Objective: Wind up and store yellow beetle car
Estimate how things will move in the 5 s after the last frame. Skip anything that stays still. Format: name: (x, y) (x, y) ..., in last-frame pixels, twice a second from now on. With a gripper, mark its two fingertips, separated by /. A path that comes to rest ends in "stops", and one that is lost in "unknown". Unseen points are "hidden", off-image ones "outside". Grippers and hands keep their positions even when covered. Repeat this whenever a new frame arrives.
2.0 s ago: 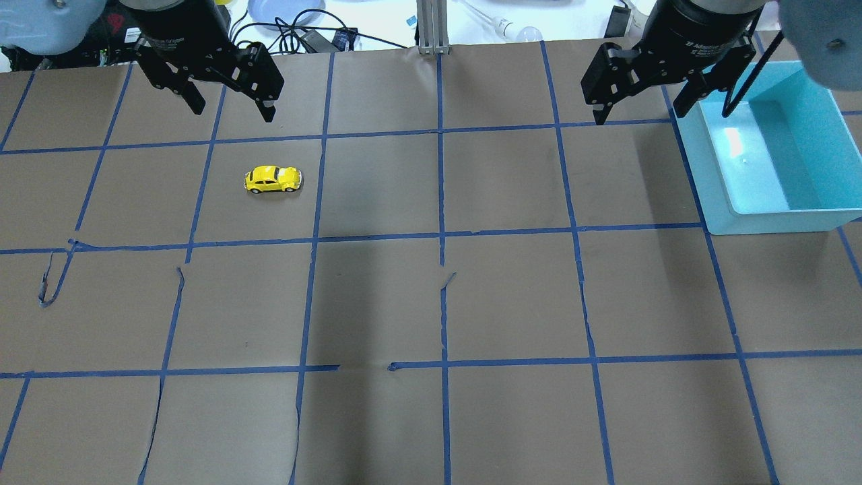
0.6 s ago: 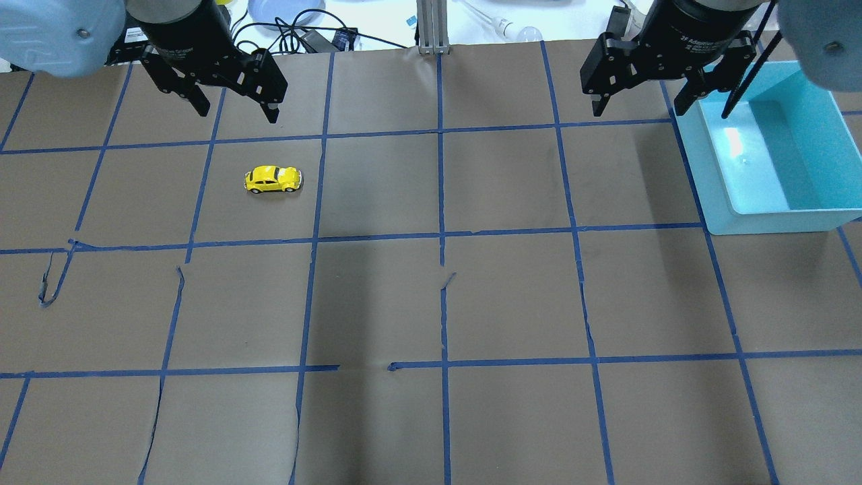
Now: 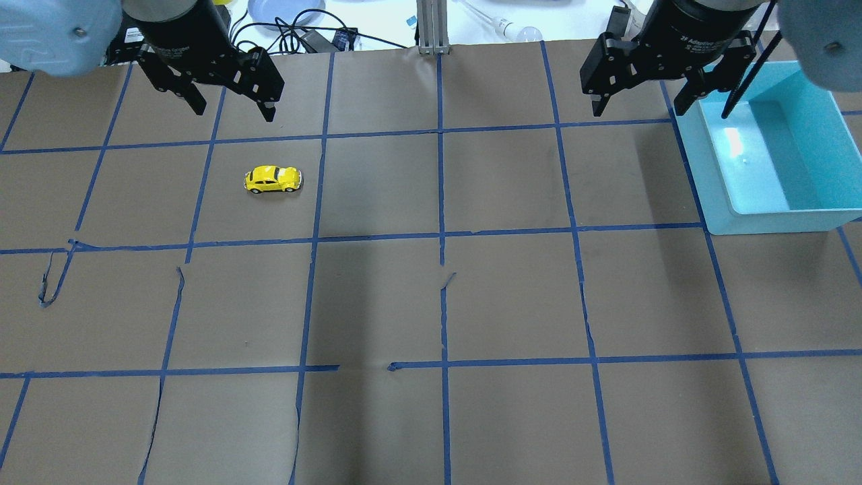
robot's left gripper: (206, 111)/(269, 116) (205, 112)/(269, 117) (207, 118)/(270, 123) (214, 129)/(275, 128) (188, 153)/(243, 127) (212, 176)/(243, 137) (248, 178)/(265, 137) (259, 191)/(272, 151) (263, 197)/(275, 159) (271, 194)/(277, 170) (272, 186)/(277, 167)

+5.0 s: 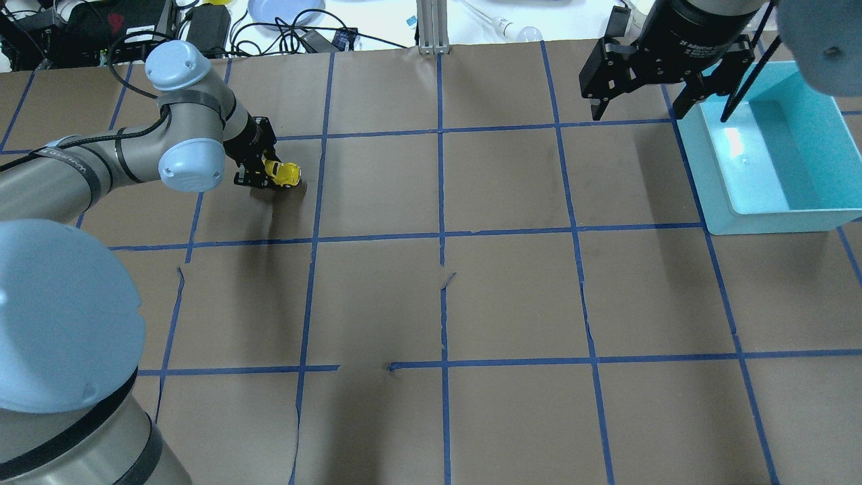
yellow beetle toy car: (276, 172) (322, 165) (344, 171) (332, 176) (300, 176) (271, 177) (326, 177) (381, 177) (448, 178) (558, 180) (645, 182)
robot's left gripper: (274, 184)/(278, 166) (326, 177)/(326, 158) (344, 184)/(345, 165) (329, 188)/(331, 169) (298, 187)/(300, 169) (259, 189)/(263, 170) (227, 190)/(232, 172) (214, 184)/(222, 146) (170, 161)/(200, 124) (108, 115)/(168, 94) (123, 91)/(191, 83)

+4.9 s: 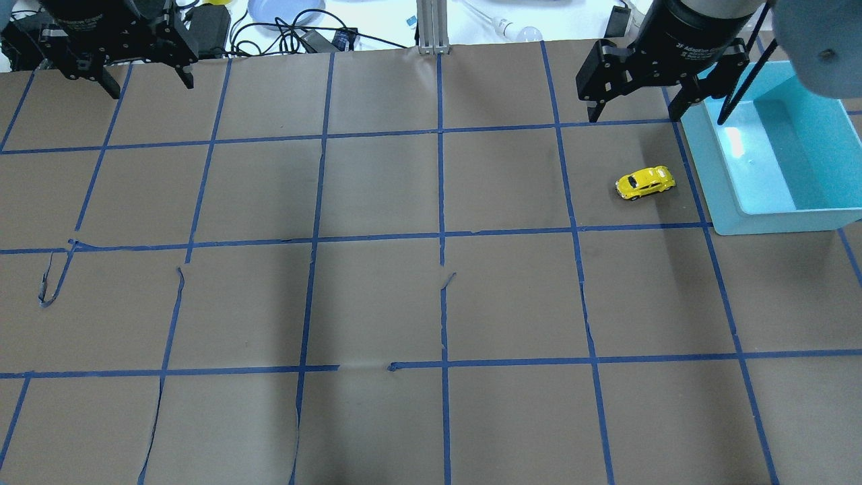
yellow beetle toy car: (645, 182) (645, 182) (645, 182) (645, 182) (645, 182) (645, 182) (645, 182) (644, 182) (648, 178) (675, 160) (729, 150)
robot's left gripper: (121, 95)/(188, 84) (129, 82)/(198, 78) (135, 92)/(204, 89) (135, 104)/(203, 108) (135, 106)/(203, 110) (133, 106)/(201, 110) (132, 105)/(200, 109) (133, 110)/(202, 113) (150, 142)/(218, 139) (165, 150)/(233, 149) (168, 151)/(236, 150)
robot's right gripper: (593, 117)/(667, 116) (568, 141)/(630, 126) (600, 158)/(623, 119) (638, 163)/(633, 122) (654, 170)/(634, 133) (658, 189)/(634, 155) (662, 193)/(639, 160) (656, 195)/(637, 168) (655, 188)/(643, 171) (677, 163)/(668, 143) (744, 152)/(736, 131)

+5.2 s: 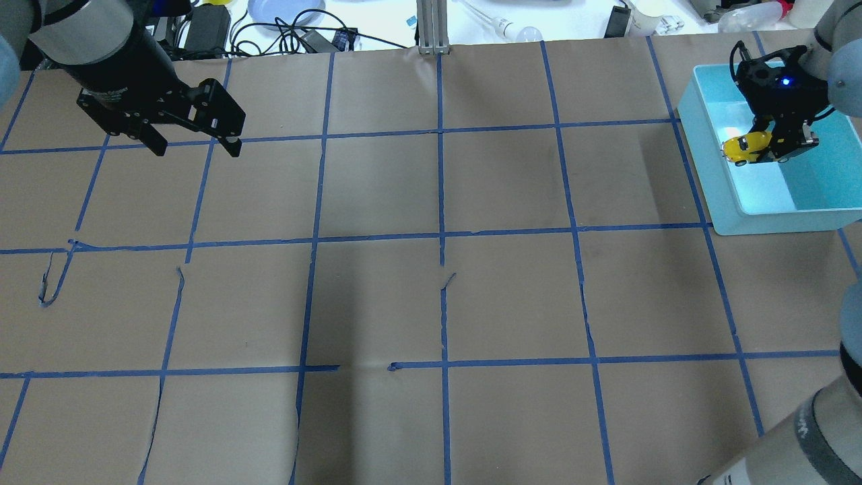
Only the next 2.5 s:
yellow beetle toy car: (749, 147) (763, 166) (762, 176) (764, 183) stops
robot's right gripper: (762, 157)/(753, 137) (777, 175)/(766, 156) (771, 184)/(759, 162) (773, 170)/(766, 129) (668, 145)/(689, 104) (532, 158)/(589, 133)

